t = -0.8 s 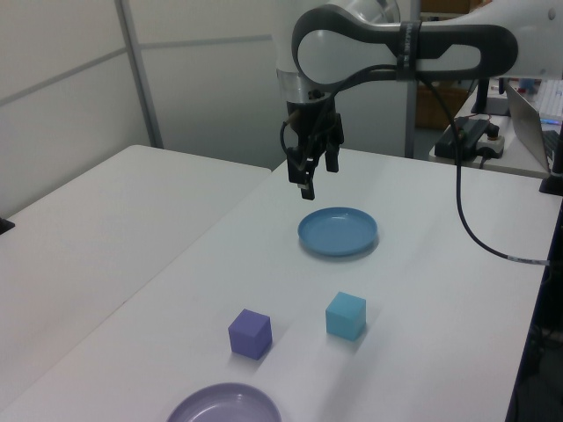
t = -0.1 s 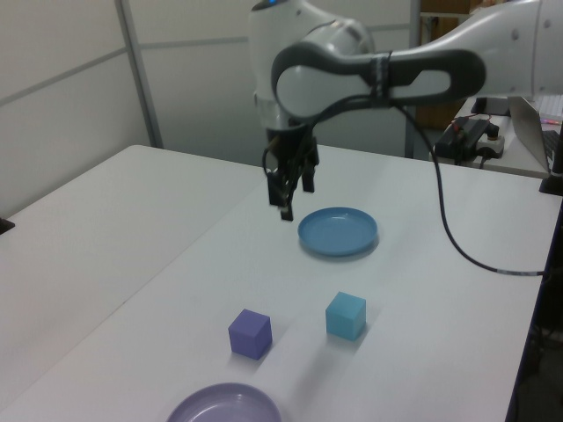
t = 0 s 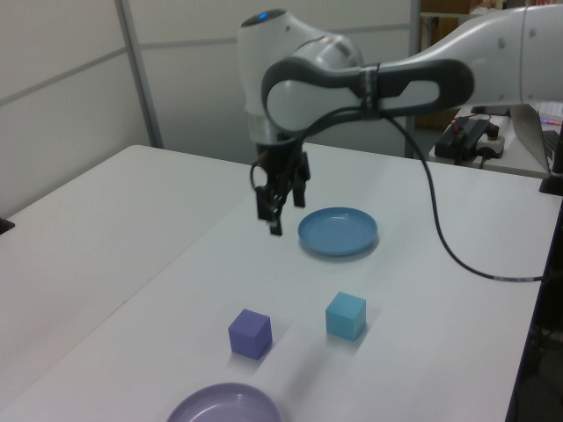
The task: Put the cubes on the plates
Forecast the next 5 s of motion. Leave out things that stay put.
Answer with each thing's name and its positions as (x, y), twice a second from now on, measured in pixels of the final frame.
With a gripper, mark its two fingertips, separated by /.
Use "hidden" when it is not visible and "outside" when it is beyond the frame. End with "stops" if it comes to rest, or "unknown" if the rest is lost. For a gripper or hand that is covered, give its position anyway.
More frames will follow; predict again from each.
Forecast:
purple cube: (250, 334) (250, 334) (250, 334) (252, 333) (235, 322) (230, 405) (236, 413) stops
gripper: (300, 206)/(279, 232) (268, 277)/(243, 305) (270, 312)/(246, 344) (269, 327)/(250, 351) (251, 316)/(234, 338) (246, 397)/outside (238, 396)/outside (253, 326)/(220, 367) (300, 249)/(283, 283) (339, 271)/(322, 300) (356, 292)/(340, 322)

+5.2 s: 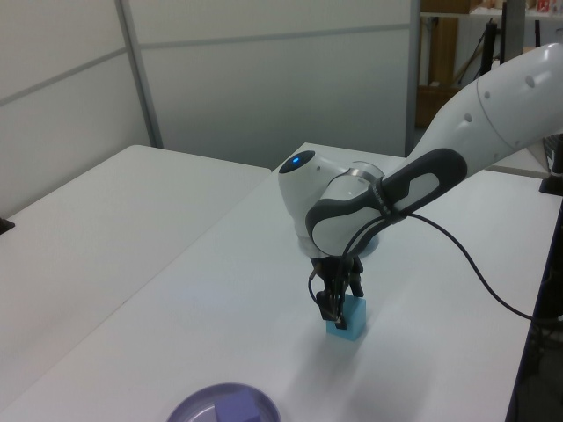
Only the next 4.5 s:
light blue cube: (346, 316) (339, 307) (323, 232) (331, 224) stops
gripper: (359, 297)/(343, 327) (351, 297)/(340, 317) (337, 207)/(323, 221) (345, 215)/(331, 228) (344, 203)/(323, 222) (330, 189)/(303, 207) (306, 188)/(274, 210) (311, 195)/(279, 221) (314, 184)/(283, 208) (318, 185)/(287, 209)

